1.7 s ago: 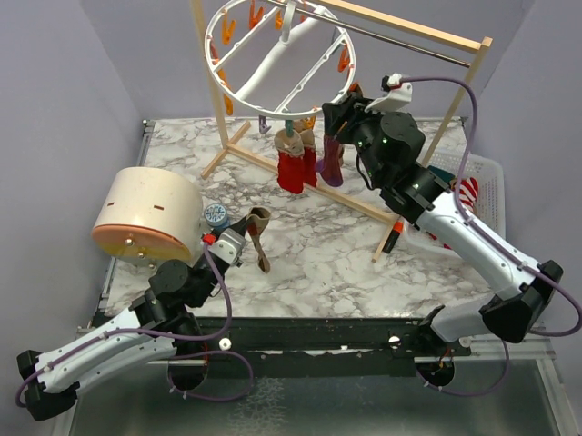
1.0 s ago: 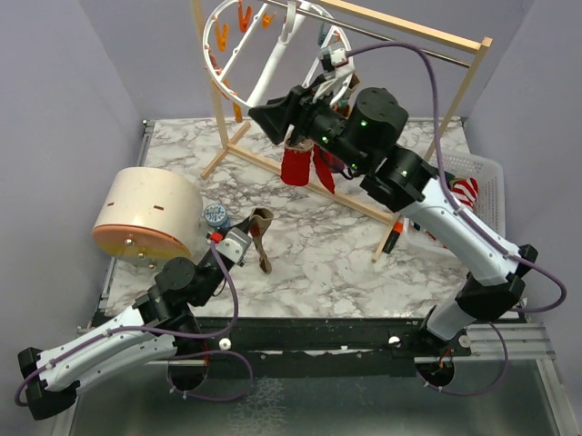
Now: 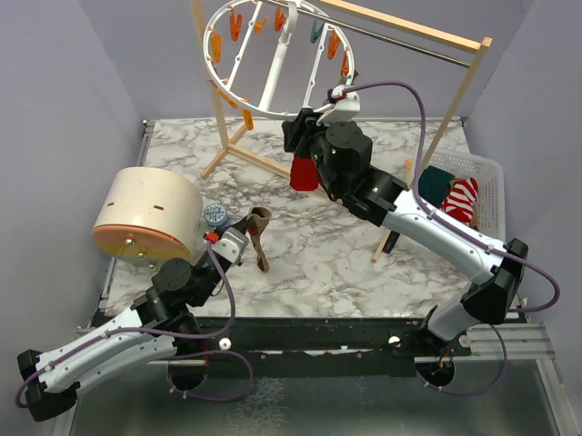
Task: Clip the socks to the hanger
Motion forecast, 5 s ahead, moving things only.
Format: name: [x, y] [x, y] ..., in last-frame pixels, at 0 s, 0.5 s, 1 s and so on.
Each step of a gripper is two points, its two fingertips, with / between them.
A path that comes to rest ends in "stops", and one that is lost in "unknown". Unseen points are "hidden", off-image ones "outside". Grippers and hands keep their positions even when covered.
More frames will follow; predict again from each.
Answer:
brown argyle sock: [259, 236] [261, 229] [263, 222] [234, 164] [275, 161] [272, 157] [294, 162] [293, 174] [267, 183] [247, 183] [242, 182]
robot's left gripper: [252, 217]/[252, 217] [252, 217]/[252, 217] [254, 197]/[254, 197] [228, 144]/[228, 144] [256, 122]/[256, 122] [276, 123]/[276, 123] [296, 133]/[296, 133] [294, 149]/[294, 149] [258, 155]/[258, 155] [235, 156]/[235, 156] [234, 156]/[234, 156]
robot's right gripper: [286, 122]/[304, 123] [314, 111]/[332, 114] [326, 111]/[344, 113] [311, 122]/[328, 119] [312, 141]/[328, 137] [324, 153]/[340, 148] [334, 154]/[351, 151] [336, 152]/[352, 150] [315, 148]/[331, 144] [290, 140]/[305, 137] [288, 125]/[306, 125]

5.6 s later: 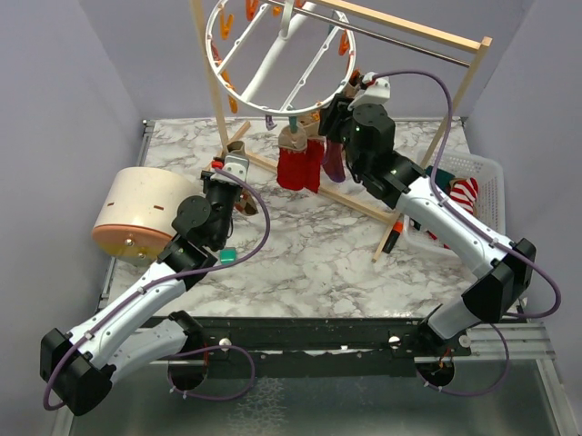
brown argyle sock: [242, 179] [244, 168] [248, 152] [251, 137] [271, 144] [267, 144] [256, 152] [243, 164] [243, 174] [253, 169] [261, 160]
white round clip hanger: [281, 52] [278, 53] [280, 54] [282, 55] [280, 54] [279, 53] [279, 52] [281, 51] [292, 51] [304, 54] [314, 56]
robot's left gripper: [231, 155]/[231, 155] [220, 150]/[220, 150] [220, 111]/[220, 111] [250, 97]/[250, 97] [273, 102]/[273, 102] [268, 109]/[268, 109] [234, 123]/[234, 123] [230, 139]/[230, 139] [232, 149]/[232, 149] [244, 148]/[244, 148] [259, 113]/[259, 113]
robot's right gripper: [322, 111]/[339, 113] [340, 105]/[357, 108] [348, 106]/[366, 109] [342, 116]/[361, 116] [322, 123]/[335, 124] [299, 119]/[304, 129] [284, 119]/[286, 132] [284, 110]/[284, 120] [301, 109]/[301, 114] [319, 110]/[319, 114] [325, 109]/[326, 114]

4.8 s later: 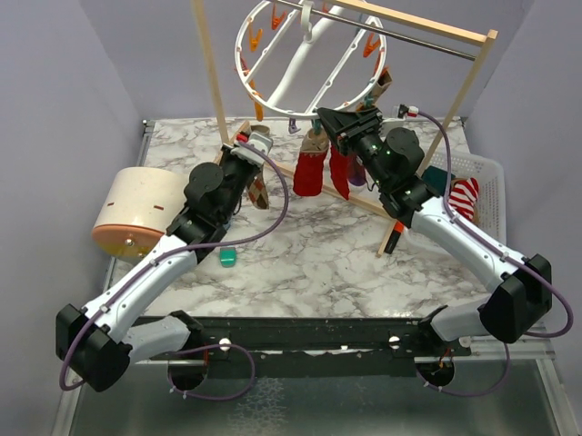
brown argyle sock: [258, 167] [263, 157] [267, 151] [273, 147] [273, 150] [274, 150] [284, 150] [295, 155] [306, 162] [317, 169] [315, 168]
white round clip hanger: [310, 55] [319, 58] [330, 60] [332, 62] [322, 64] [320, 64] [318, 65] stops
robot's left gripper: [253, 136]/[253, 136] [265, 104]/[265, 104] [274, 105]/[274, 105] [275, 110]/[275, 110] [269, 115]/[269, 115] [270, 109]/[270, 109] [280, 110]/[280, 110] [293, 116]/[293, 116] [322, 138]/[322, 138] [320, 139]/[320, 139] [306, 141]/[306, 141]
robot's right gripper: [322, 109]/[322, 114] [328, 111]/[329, 117] [332, 112]/[337, 124] [343, 128]/[348, 138] [332, 132]/[340, 136] [282, 146]/[292, 151] [301, 129]/[312, 137] [333, 132]/[348, 137] [343, 150]/[362, 146] [340, 153]/[361, 150] [329, 149]/[349, 148]

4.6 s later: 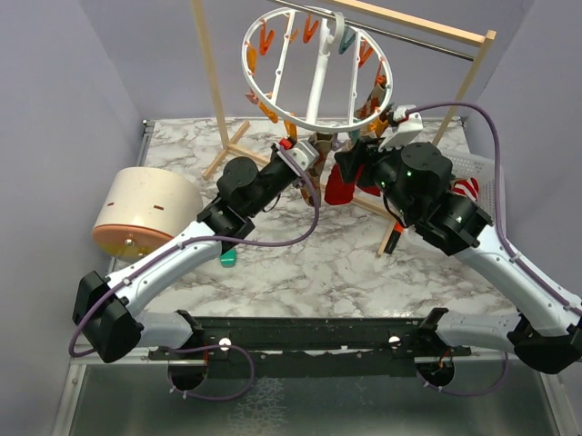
brown argyle sock: [315, 167] [315, 168] [315, 169] [324, 170] [342, 172] [342, 170] [334, 170] [326, 171] [326, 173] [281, 171] [256, 155]
robot's left gripper: [317, 142]/[317, 142] [305, 139]/[305, 139] [309, 138]/[309, 138] [329, 140]/[329, 140] [346, 139]/[346, 139] [345, 136]/[345, 136] [340, 131]/[340, 131] [332, 135]/[332, 135] [323, 150]/[323, 150] [276, 143]/[276, 143] [241, 119]/[241, 119]
robot's right gripper: [338, 153]/[359, 150] [328, 147]/[348, 147] [327, 140]/[346, 140] [343, 140]/[362, 140] [347, 144]/[361, 147] [330, 140]/[337, 150] [332, 126]/[332, 142] [335, 122]/[334, 138] [344, 115]/[343, 123] [369, 111]/[368, 119] [376, 110]/[376, 120]

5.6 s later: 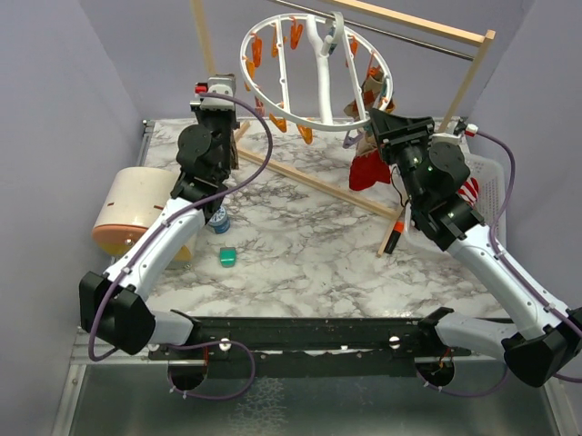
brown argyle sock: [228, 125] [258, 110] [256, 113] [256, 111] [259, 116] [257, 126] [256, 135] [260, 132] [266, 124] stops
robot's left gripper: [219, 84]/[219, 84] [244, 74]/[244, 74] [245, 76]/[245, 76] [249, 76]/[249, 76] [251, 80]/[251, 80] [250, 99]/[250, 99] [248, 102]/[248, 102] [253, 95]/[253, 95] [257, 90]/[257, 90] stops
robot's right gripper: [374, 109]/[375, 119] [368, 108]/[371, 124] [351, 130]/[351, 143] [313, 125]/[309, 140] [316, 114]/[314, 122] [343, 121]/[342, 127] [368, 120]/[368, 128] [373, 115]/[374, 126] [357, 110]/[360, 120] [307, 124]/[307, 137] [301, 111]/[299, 128]

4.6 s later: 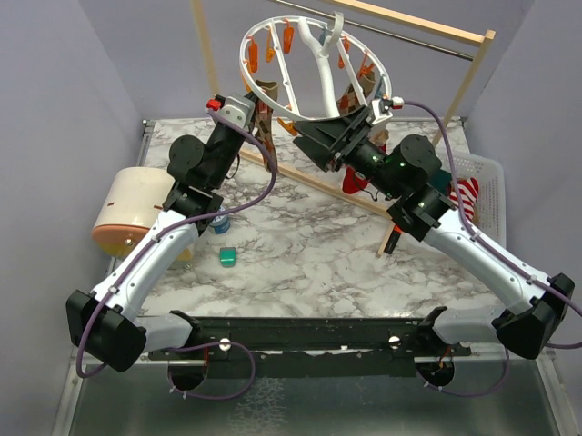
brown argyle sock: [266, 124] [266, 126] [267, 131] [267, 137] [267, 144] [271, 145] [277, 145] [281, 147] [295, 154] [298, 157] [298, 157]
white round clip hanger: [316, 71] [316, 71] [320, 74] [325, 74] [325, 73] [321, 76] [322, 79] [325, 80] [319, 78] stops
robot's left gripper: [258, 89]/[258, 89] [259, 90]/[259, 90] [260, 95]/[260, 95] [260, 101]/[260, 101] [261, 111]/[261, 111] [267, 114]/[267, 114] [270, 111]/[270, 111] [275, 114]/[275, 114] [288, 122]/[288, 122] [298, 128]/[298, 128] [296, 132]/[296, 132]
robot's right gripper: [297, 123]/[296, 137] [305, 107]/[303, 123] [316, 109]/[315, 115] [351, 107]/[350, 113] [365, 102]/[365, 110] [375, 88]/[378, 102] [372, 90]/[380, 107] [379, 105]/[398, 112] [371, 134]/[395, 123] [356, 142]/[378, 127] [343, 148]/[364, 129]

